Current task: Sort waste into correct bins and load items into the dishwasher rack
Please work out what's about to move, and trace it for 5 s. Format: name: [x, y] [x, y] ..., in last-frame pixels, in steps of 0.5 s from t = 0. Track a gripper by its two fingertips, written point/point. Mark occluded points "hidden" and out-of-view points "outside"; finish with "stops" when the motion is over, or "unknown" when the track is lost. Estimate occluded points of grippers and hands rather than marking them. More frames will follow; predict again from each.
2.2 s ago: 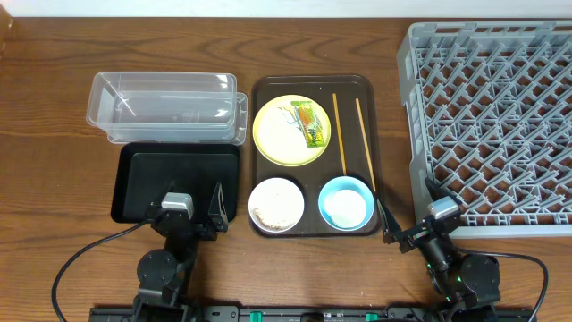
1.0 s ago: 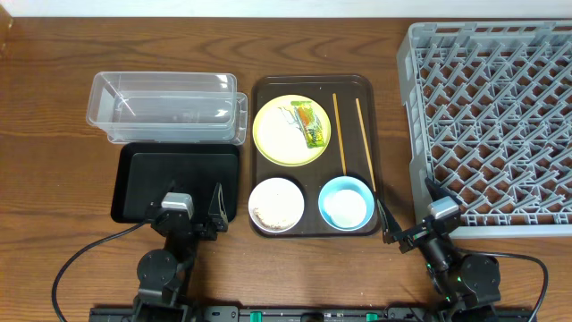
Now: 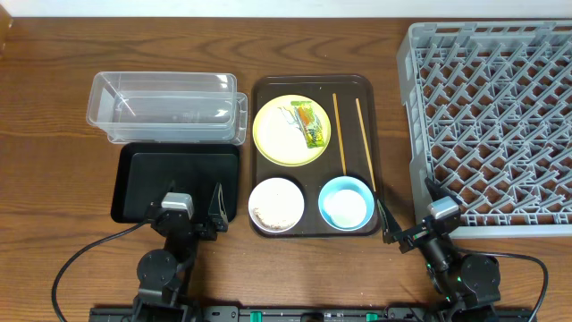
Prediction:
white cup: [347, 207] [347, 207] [347, 207] [347, 207] [347, 207] [348, 207] [347, 204] [334, 180] [320, 170] [323, 175] [333, 168]
left gripper: [172, 182]/[219, 183] [172, 182]/[219, 183] [187, 178]/[231, 186] [201, 169]/[233, 180] [245, 155]/[257, 177] [299, 169]/[300, 192] [340, 184]/[335, 205] [315, 172]/[314, 184] [297, 163]/[298, 170] [299, 165]/[300, 172] [303, 165]/[303, 171]
right gripper: [378, 200]/[426, 180] [378, 200]/[426, 180] [377, 200]/[424, 177] [385, 197]/[433, 177] [378, 173]/[423, 159] [387, 159]/[427, 148] [399, 151]/[434, 142] [393, 153]/[428, 145] [357, 174]/[380, 150] [329, 193]/[346, 155] [335, 191]/[353, 153]

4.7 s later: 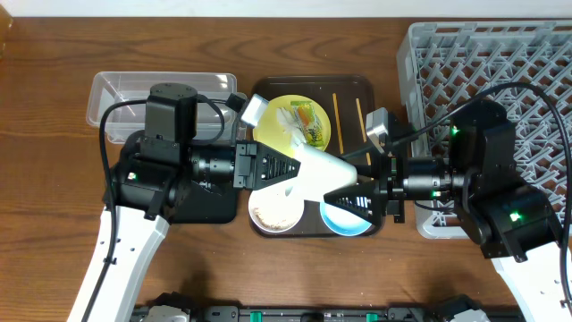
white cup: [323, 174] [341, 163] [393, 167] [455, 182] stops
pale pink bowl: [276, 205] [276, 205] [276, 205] [276, 205] [276, 205] [276, 205] [276, 205] [275, 206] [270, 204] [220, 174] [223, 175]
leftover rice: [275, 208] [275, 208] [275, 208] [275, 208] [275, 208] [275, 208] [275, 208] [275, 208] [270, 207] [217, 182] [207, 194]
left gripper: [299, 164]/[299, 172] [305, 165]/[305, 171] [309, 166]/[309, 171] [309, 167]/[309, 171] [305, 169]/[305, 178] [296, 175]/[295, 195] [295, 185]/[299, 203] [299, 202]/[305, 207] [291, 199]/[298, 204] [240, 159]/[240, 165] [229, 159]/[230, 164]
right gripper: [324, 197]/[341, 157] [343, 187]/[362, 150] [390, 185]/[413, 154] [443, 186]/[466, 157] [438, 175]/[460, 146] [432, 159]/[456, 135] [421, 155]/[449, 134] [410, 159]/[442, 139] stops

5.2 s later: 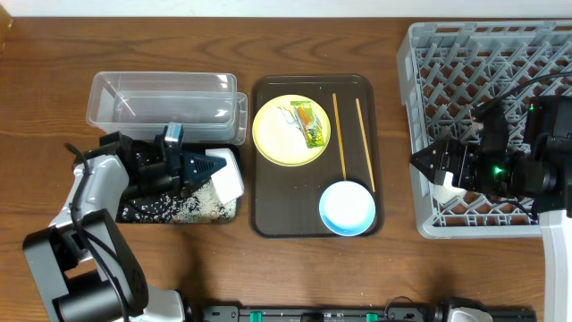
pale pink bowl: [224, 175] [213, 172] [211, 175] [207, 184] [248, 196] [279, 204] [277, 197] stops
crumpled white napkin: [290, 128] [290, 128] [290, 128] [290, 128] [290, 128] [290, 128] hidden hidden hidden [185, 115] [185, 115]
left gripper: [225, 159]/[226, 164] [214, 157]/[215, 162] [213, 159]/[214, 164] [225, 173]/[226, 178] [266, 188]/[272, 194] [295, 186]/[307, 193] [281, 133]/[299, 136] [285, 133]/[293, 134] [255, 111]/[263, 113] [239, 104]/[256, 107] [281, 123]/[301, 128]

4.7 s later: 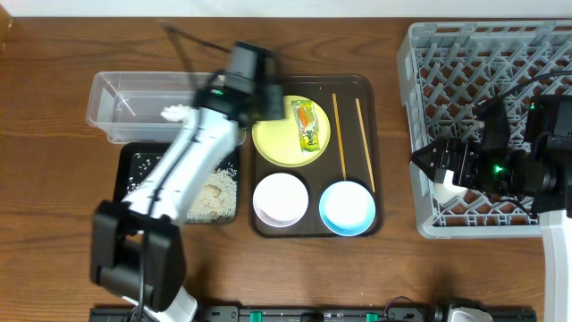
green snack wrapper: [307, 125] hidden hidden [273, 144] [273, 144] [276, 144] [260, 121] [219, 104] [212, 107] stops
left gripper: [256, 106]/[279, 109] [299, 135]/[316, 140] [261, 124]/[275, 128] [224, 113]/[235, 115] [245, 125]/[263, 130] [272, 143]/[287, 147] [259, 125]/[267, 127] [216, 107]/[224, 108] [199, 106]/[209, 132] [187, 118]/[202, 144] [174, 141]/[197, 138]

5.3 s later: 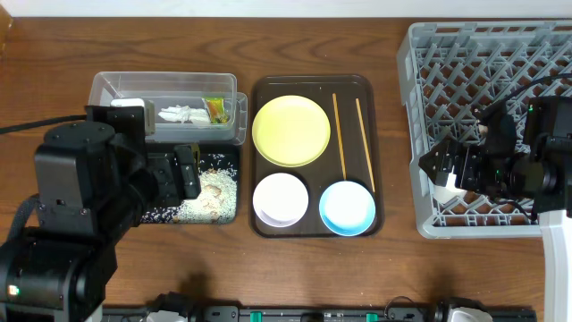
wooden chopstick: [340, 136] [340, 136] [340, 136] [340, 136] [340, 136] [340, 136] [340, 136] [358, 125] [388, 107] [418, 89] [425, 107]
left gripper: [174, 147]/[197, 145] [160, 140]/[198, 137] [157, 167]/[206, 166] [168, 184]/[217, 185] stops
right gripper: [418, 162]/[448, 139] [418, 162]/[448, 139] [418, 162]/[448, 139] [418, 162]/[448, 139] [418, 162]/[448, 139] [405, 151]/[434, 131] [371, 138]/[395, 131] [368, 129]/[386, 129] [391, 121]/[403, 121] [415, 113]/[421, 113] [421, 115]/[433, 115]

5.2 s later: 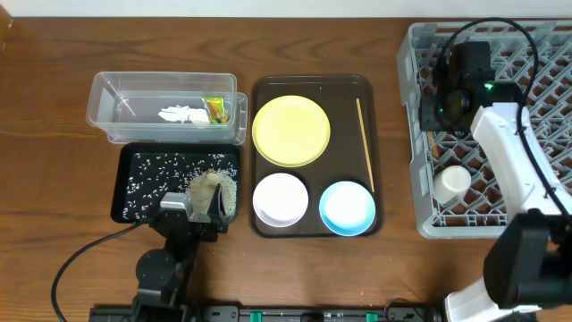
wooden chopstick: [366, 145] [366, 145] [365, 144] [361, 143] [405, 112] [438, 88] [430, 95] [425, 99] [425, 99] hidden hidden
light blue bowl: [348, 208] [348, 208] [348, 208] [348, 208] [348, 208] [348, 208] [348, 208] [349, 208] [352, 207] [411, 159] [469, 111]
right gripper: [424, 116]/[438, 116] [370, 130]/[391, 128] [354, 140]/[369, 139] [358, 146]/[365, 145] [402, 121]/[408, 121] [429, 109]/[438, 109] [395, 151]/[412, 149] [374, 183]/[392, 181] [372, 201]/[381, 200] [405, 158]/[413, 157] [438, 114]/[446, 113]

